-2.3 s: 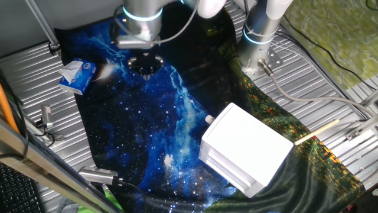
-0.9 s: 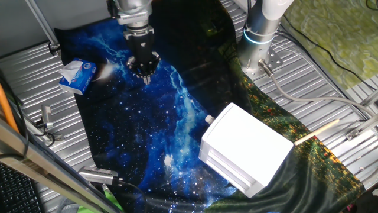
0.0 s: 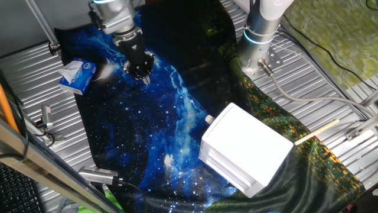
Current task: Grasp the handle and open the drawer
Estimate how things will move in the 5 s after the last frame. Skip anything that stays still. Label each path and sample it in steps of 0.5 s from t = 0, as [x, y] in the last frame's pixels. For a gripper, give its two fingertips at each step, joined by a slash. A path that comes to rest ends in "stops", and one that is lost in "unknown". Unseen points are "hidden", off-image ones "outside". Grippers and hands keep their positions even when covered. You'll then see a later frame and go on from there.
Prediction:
gripper: [147, 83]/[147, 83] [147, 83]/[147, 83] [148, 84]/[148, 84] [147, 84]/[147, 84] [147, 84]/[147, 84] [147, 84]/[147, 84] [148, 84]/[148, 84] [147, 84]/[147, 84] [148, 88]/[148, 88] [156, 94]/[156, 94] [165, 101]/[165, 101]

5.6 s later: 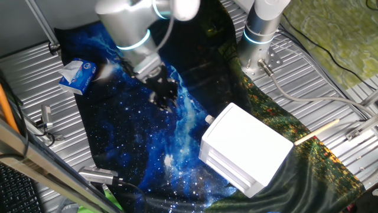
gripper: [176, 108]/[173, 111] [186, 116]/[182, 119] [194, 120]/[191, 123] stops

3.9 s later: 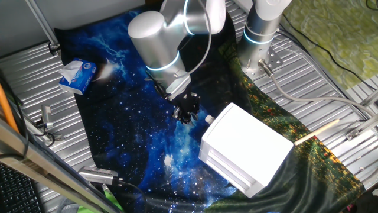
gripper: [195, 120]/[192, 124] [196, 120]/[193, 123] [196, 120]/[193, 124] [197, 123]/[194, 127] [202, 120]/[196, 128] [205, 122]/[199, 130] [207, 124]/[201, 132] stops

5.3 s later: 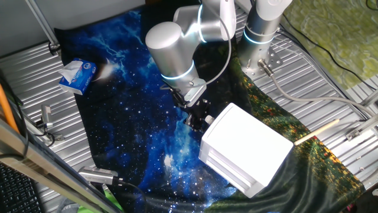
gripper: [206, 126]/[203, 130] [206, 126]/[203, 130] [205, 126]/[202, 130] [204, 124]/[202, 128] [204, 124]/[201, 128] [203, 122]/[200, 126] [202, 122]/[200, 126] [202, 121]/[199, 126] stops

